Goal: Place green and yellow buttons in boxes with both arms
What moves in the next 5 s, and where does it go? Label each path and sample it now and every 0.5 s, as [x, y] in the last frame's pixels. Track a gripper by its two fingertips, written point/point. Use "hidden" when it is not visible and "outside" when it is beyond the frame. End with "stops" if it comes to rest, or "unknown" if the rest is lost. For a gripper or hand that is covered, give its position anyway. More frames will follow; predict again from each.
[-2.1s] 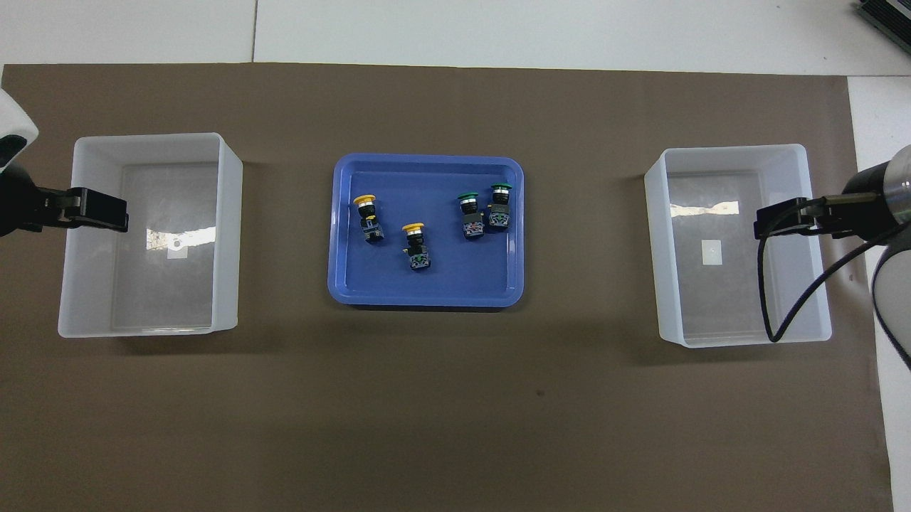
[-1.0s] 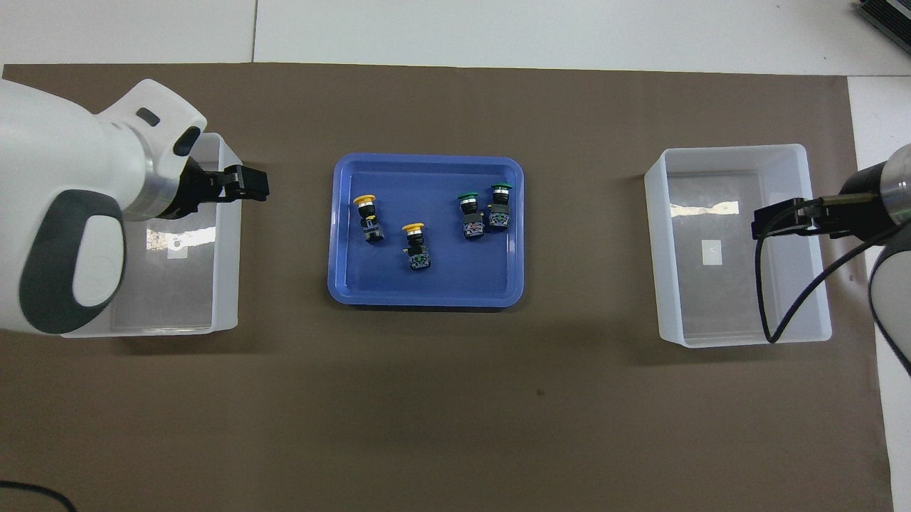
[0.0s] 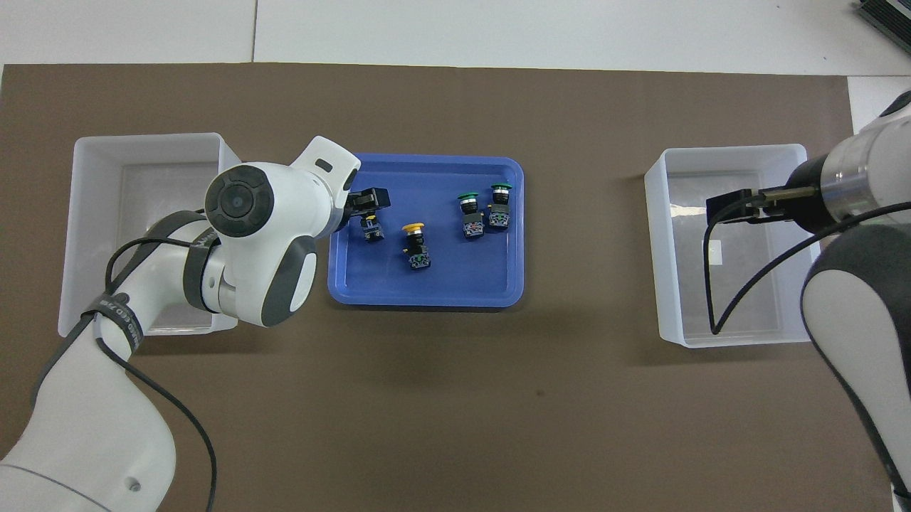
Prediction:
yellow push button: [369, 218] [369, 218] [369, 218] [365, 207] [280, 178] [180, 177] [190, 207] [199, 217] stops
green push button: [500, 206] [500, 206] [500, 206] [500, 206] [500, 206] [500, 206] [498, 207] [498, 208] [528, 188] [562, 165] [664, 180]
green push button: [471, 215] [471, 215] [471, 215] [471, 215] [471, 215] [471, 215] [469, 217] [468, 218] [460, 223] [450, 230] [450, 230]
robot's left gripper: [378, 201]/[331, 214] [393, 213]/[352, 224] [379, 215]/[363, 219] [363, 192]/[346, 197] [244, 159]/[225, 166] [173, 176]/[154, 178] [199, 211]/[181, 212] [205, 216]/[185, 216] [183, 186]/[152, 187] [285, 184]/[254, 189] [374, 217]/[345, 222]
robot's right gripper: [784, 211]/[713, 215] [657, 194]/[596, 193] [575, 196]/[527, 195] [527, 199]/[497, 199] [516, 202]/[489, 203] [514, 205]/[488, 206] [510, 207]/[484, 205] [508, 218]/[482, 217] [504, 214]/[484, 213] [566, 181]/[544, 177] [670, 195]/[647, 191]

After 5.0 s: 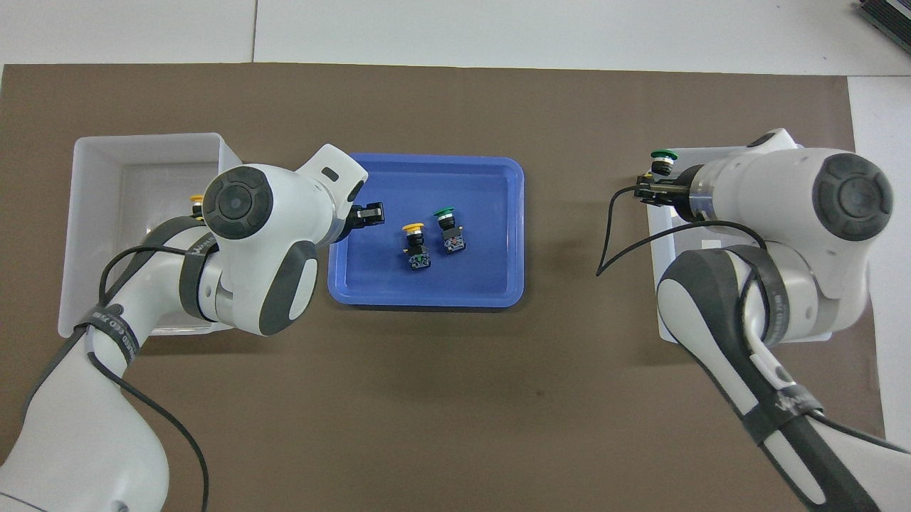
yellow push button: [416, 246] [416, 246] [416, 246] [418, 246] [411, 235] [390, 212] [231, 173] [119, 192] [134, 213] [144, 221] [150, 220]
green push button: [660, 178] [726, 209] [735, 219] [735, 226] [735, 226] [735, 226] hidden [735, 226] [735, 226] [735, 226] hidden
green push button: [450, 230] [450, 230] [450, 230] [450, 230] [450, 230] [450, 230] [450, 230] [450, 230] [451, 230] [498, 216] [597, 185]
robot's left gripper: [371, 215]/[342, 220] [405, 228]/[377, 232] [423, 235]/[395, 240] [429, 239]/[407, 243] [418, 225]/[397, 230] [322, 172]/[298, 181] [170, 168]/[144, 173] [131, 192]/[106, 195] [149, 216]/[125, 218] [155, 212]/[128, 214] [138, 189]/[90, 193]
robot's right gripper: [662, 193]/[639, 189] [746, 228]/[722, 226] [739, 232]/[718, 232] [745, 237]/[723, 236] [752, 206]/[701, 207] [678, 184]/[621, 183] [561, 198]/[508, 204] [494, 216]/[445, 225] [473, 229]/[432, 238] [488, 230]/[467, 233] [599, 189]/[574, 189]

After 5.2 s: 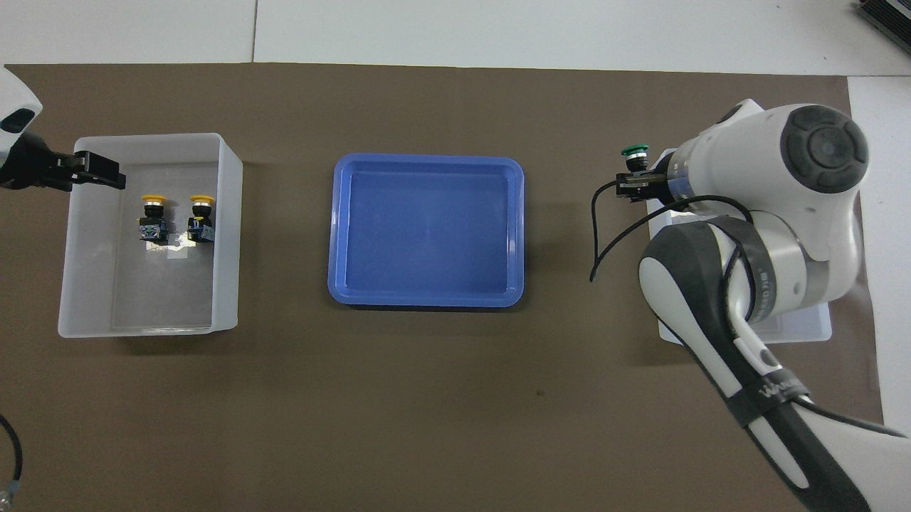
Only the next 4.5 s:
green push button: [638, 172] [706, 201] [705, 212] [699, 217] [696, 226] stops
robot's left gripper: [115, 181]/[64, 183] [126, 183]/[63, 178] [158, 199]/[85, 190] [166, 231]/[95, 225] [169, 243]/[99, 240] [125, 238]/[51, 240] [134, 225]/[60, 226] [136, 221]/[60, 220] [135, 216]/[59, 215] [135, 213]/[59, 216]
robot's right gripper: [660, 190]/[635, 190] [734, 217]/[711, 218] [718, 225]/[696, 225] [712, 234]/[691, 234] [723, 232]/[693, 232] [758, 218]/[704, 218] [815, 231]/[751, 230] [884, 214]/[809, 212] [875, 220]/[801, 219] [867, 226]/[793, 224]

